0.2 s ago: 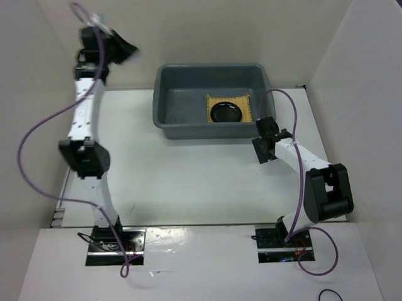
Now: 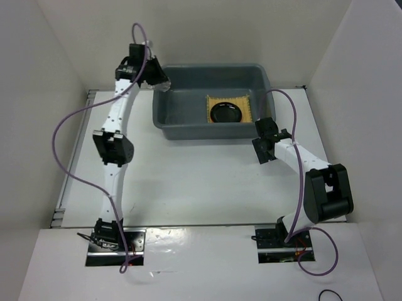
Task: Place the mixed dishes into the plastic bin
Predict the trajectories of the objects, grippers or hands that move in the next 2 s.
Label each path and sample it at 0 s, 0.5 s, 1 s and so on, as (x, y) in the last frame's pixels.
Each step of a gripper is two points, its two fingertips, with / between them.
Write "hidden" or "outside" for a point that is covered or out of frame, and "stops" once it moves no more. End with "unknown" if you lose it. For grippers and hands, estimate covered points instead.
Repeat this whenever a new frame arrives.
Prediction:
clear plastic cup: (162, 84) (172, 100) (179, 112) hidden hidden
robot's left gripper: (166, 79)/(168, 78) (190, 97)/(192, 97) (179, 106)/(186, 106) (154, 55)/(176, 52) (131, 58)/(160, 47)

